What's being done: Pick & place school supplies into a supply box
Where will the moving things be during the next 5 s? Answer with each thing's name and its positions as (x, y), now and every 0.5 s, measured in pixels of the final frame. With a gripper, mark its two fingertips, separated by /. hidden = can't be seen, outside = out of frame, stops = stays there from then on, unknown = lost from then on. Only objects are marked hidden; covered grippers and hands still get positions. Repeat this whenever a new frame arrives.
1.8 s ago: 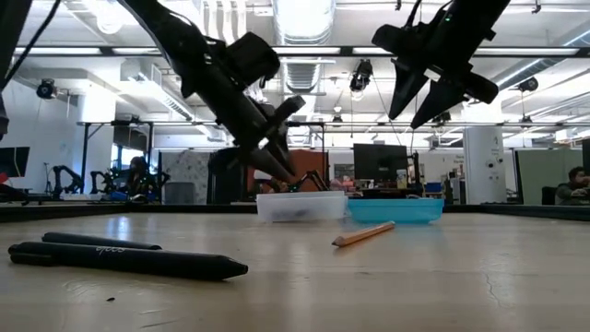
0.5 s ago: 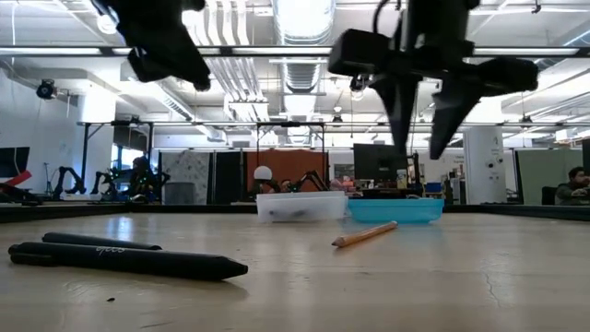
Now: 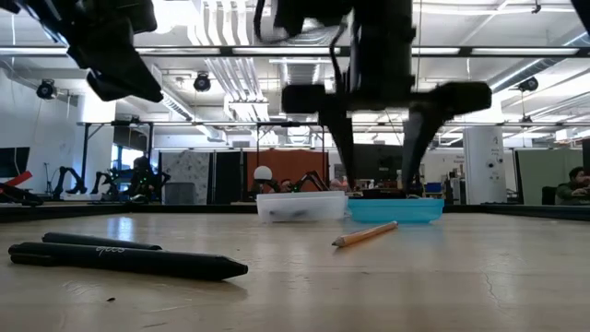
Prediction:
orange pencil: (364, 234) (376, 237) (385, 218) (329, 148) (314, 157) (301, 193) (301, 210) stops
robot's left gripper: (160, 92)/(158, 87) (149, 80)/(147, 74) (149, 80)/(147, 74) (153, 85)/(151, 79) (163, 89)/(163, 83) (170, 105)/(172, 100) (162, 108)/(162, 102) (132, 102)/(125, 97) (29, 131)/(9, 125) (10, 175)/outside (65, 196)/(39, 198)
robot's right gripper: (356, 183)/(402, 184) (382, 240)/(404, 238) (384, 239)/(384, 239) (329, 130)/(329, 130) (310, 157)/(310, 157) (301, 193)/(301, 193) (286, 167)/(301, 171) (296, 41)/(318, 58) (406, 43)/(448, 70) (468, 112)/(508, 131) (487, 103)/(527, 126)

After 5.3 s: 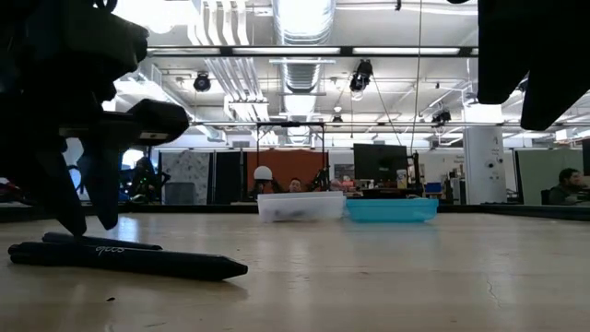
black pen: (101, 243) (89, 246) (95, 247) (110, 247) (145, 242) (302, 100) (312, 158) (305, 181) (299, 205) (297, 214) (297, 214)
black pen with white logo: (128, 261) (115, 266) stops
robot's left gripper: (98, 225)/(78, 229) (86, 225)/(65, 228) (74, 225)/(52, 227) (74, 254)/(55, 257) (110, 239)/(109, 239) (289, 99)/(289, 98) (306, 155)/(306, 155) (296, 181)/(300, 178) (297, 122)/(299, 114) (146, 147)/(125, 146) (95, 192)/(58, 191)
robot's right gripper: (492, 104)/(529, 127) (494, 106)/(533, 128) (494, 110)/(535, 131) (492, 112)/(533, 133) (481, 113)/(525, 133) (482, 113)/(537, 122) (488, 117)/(534, 119) (479, 121)/(527, 123) (475, 114)/(514, 113) (462, 118)/(489, 115) (472, 122)/(496, 118)

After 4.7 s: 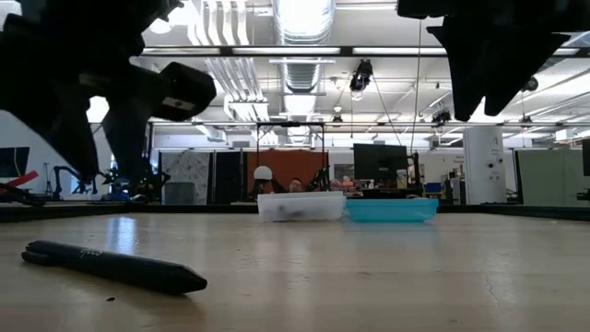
black pen with white logo: (114, 267) (114, 267) (198, 201) (283, 136) (311, 113) (303, 119) (298, 126) (302, 139) (306, 151) (309, 166) (310, 191)
robot's left gripper: (118, 173)/(90, 172) (83, 245)/(43, 248) (98, 281)/(96, 281) (274, 145)/(275, 144) (300, 146)/(300, 145) (302, 167)/(307, 162) (273, 126)/(278, 121) (249, 139)/(253, 135) (272, 149)/(276, 145) (314, 160)/(317, 158) (311, 185)/(315, 184)
robot's right gripper: (462, 119)/(487, 116) (473, 122)/(497, 118) (474, 122)/(498, 118) (494, 101)/(531, 98) (499, 104)/(541, 102) (498, 108)/(540, 105) (434, 117)/(468, 120) (420, 148)/(449, 151) (437, 171)/(443, 173) (461, 194)/(461, 194) (465, 220)/(465, 220)

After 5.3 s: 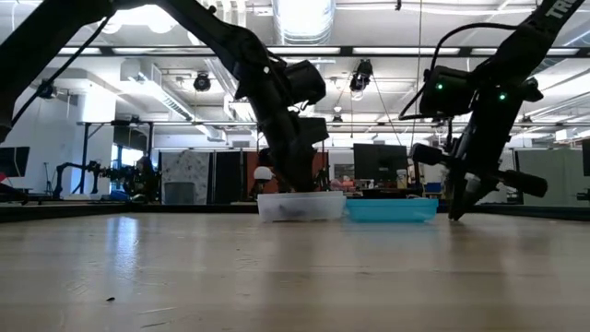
orange pencil: (301, 214) (298, 214) (289, 214) (289, 214) (289, 214) (292, 215) (300, 216) (302, 216) (304, 216) (310, 216) (325, 220)
black pen: (297, 214) (295, 214) (289, 214) (289, 214) (289, 214) (292, 215) (300, 215) (301, 215) (303, 215) (310, 215) (324, 219)
black pen with white logo: (302, 211) (300, 213) (291, 214) (291, 214) (291, 214) (294, 214) (301, 215) (303, 215) (305, 215) (312, 215) (327, 219)
clear supply box with blue lid: (348, 207) (345, 206) (323, 187) (307, 183) (291, 198) (292, 200) (301, 200) (303, 200) (305, 200) (311, 200) (326, 201)
robot's left gripper: (305, 192)/(309, 191) (293, 204)/(297, 203) (294, 203)/(298, 202) (287, 175)/(291, 175) (225, 172)/(229, 173) (231, 177)/(236, 175) (251, 199)/(257, 194) (255, 216)/(260, 211) (253, 179)/(258, 175) (261, 201)/(266, 198) (263, 206)/(268, 201)
robot's right gripper: (454, 222)/(454, 222) (427, 220)/(427, 220) (383, 176)/(383, 176) (347, 137)/(347, 137) (297, 154)/(297, 154) (275, 177)/(275, 177) (296, 178)/(296, 178) (300, 180)/(300, 180) (336, 151)/(336, 151) (362, 192)/(362, 192) (366, 196)/(366, 196)

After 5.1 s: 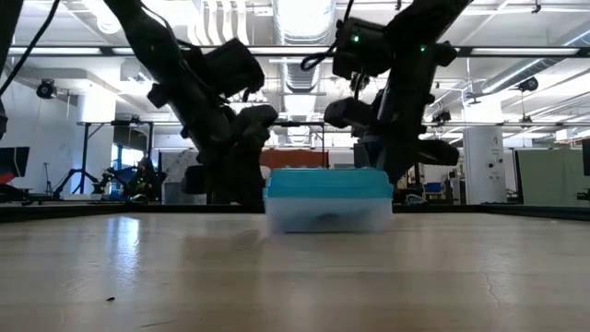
orange pencil: (327, 221) (312, 223) stops
black pen: (326, 219) (309, 221) stops
black pen with white logo: (329, 219) (312, 221) stops
clear supply box with blue lid: (328, 201) (314, 201) stops
robot's left gripper: (260, 206)/(265, 201) (245, 181)/(250, 176) (232, 89)/(233, 81) (195, 21)/(195, 11) outside (156, 24)/(150, 13) (148, 99)/(144, 90) (143, 76)/(138, 67) stops
robot's right gripper: (373, 198)/(373, 198) (409, 190)/(409, 190) (339, 136)/(339, 136) (382, 57)/(382, 57) (413, 19)/(413, 19) (426, 55)/(426, 55) (453, 160)/(453, 160) (455, 92)/(455, 92) (469, 65)/(469, 66) stops

